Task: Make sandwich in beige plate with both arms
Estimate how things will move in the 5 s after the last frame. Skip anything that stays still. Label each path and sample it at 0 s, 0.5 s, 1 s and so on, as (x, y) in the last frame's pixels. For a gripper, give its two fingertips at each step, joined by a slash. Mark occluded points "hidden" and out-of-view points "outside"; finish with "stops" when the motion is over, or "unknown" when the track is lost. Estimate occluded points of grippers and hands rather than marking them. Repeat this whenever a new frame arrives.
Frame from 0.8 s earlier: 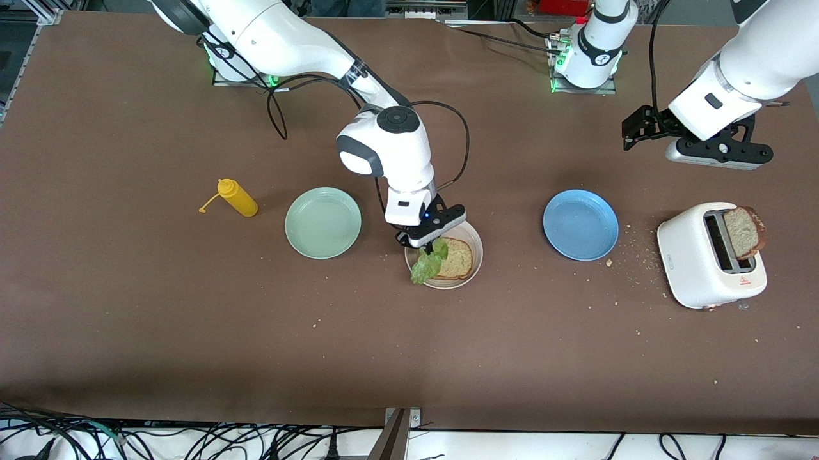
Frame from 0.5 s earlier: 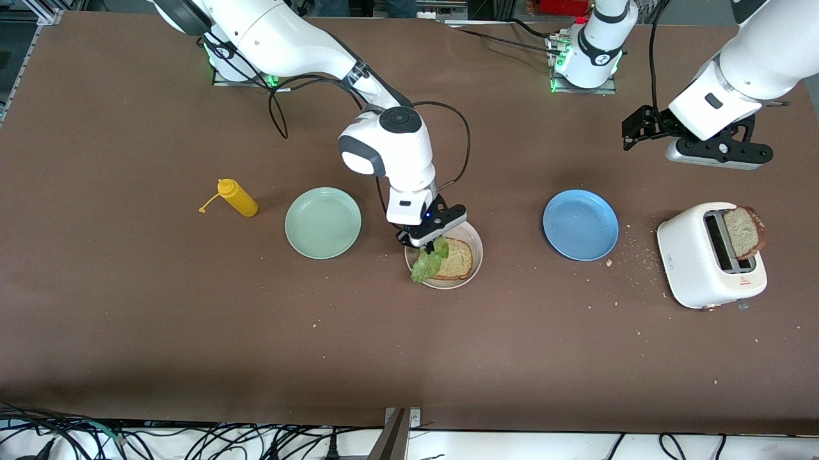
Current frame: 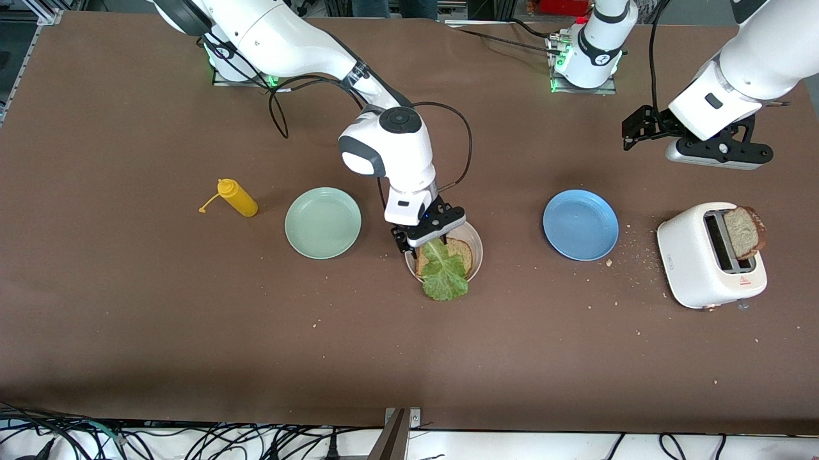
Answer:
slice of toasted bread: (742, 234) (742, 234) (742, 234) (742, 234) (742, 234) (742, 234) (754, 229) (780, 218) (729, 212) (610, 202) (498, 211)
robot's left gripper: (627, 145)/(676, 151) (629, 145)/(678, 151) (637, 147)/(686, 152) (698, 191)/(744, 197) (735, 216)/(778, 219) (733, 227)/(763, 225) (744, 230)/(749, 230) (794, 212)/(798, 212) (757, 203)/(761, 203) (629, 195)/(631, 197) (512, 208)/(514, 210)
robot's right gripper: (415, 257)/(441, 244) (394, 260)/(429, 245) (317, 255)/(357, 241) (205, 249)/(250, 239) (107, 222)/(157, 219) (39, 170)/(91, 175) (26, 140)/(77, 145) (55, 148)/(105, 150) (55, 146)/(104, 148) (74, 155)/(122, 155) (79, 163)/(127, 163)

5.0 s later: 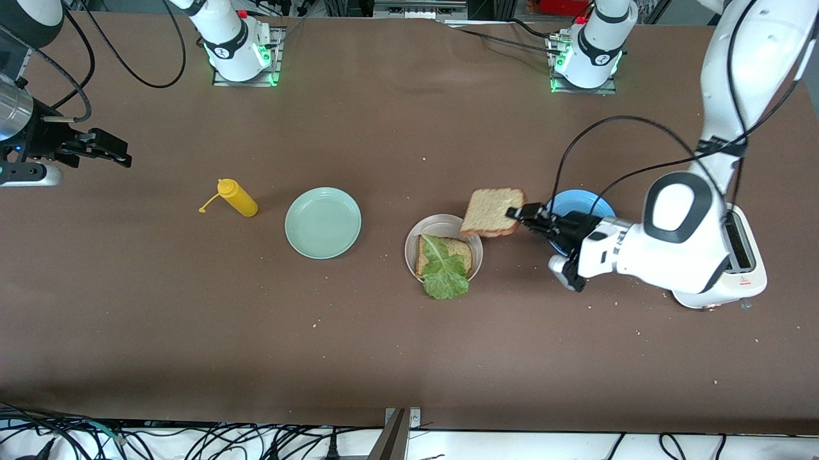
slice of toasted bread: (493, 212) (448, 236) (438, 241) (445, 245) (450, 247) stops
robot's left gripper: (509, 210)/(510, 212) (459, 234)/(461, 236) (453, 239)/(453, 241) (461, 243)/(464, 250) (463, 236)/(470, 255) (468, 234)/(477, 256) (479, 238)/(494, 261) (499, 229)/(521, 255) (532, 194)/(567, 224) (612, 185)/(660, 202) (627, 167)/(678, 171)

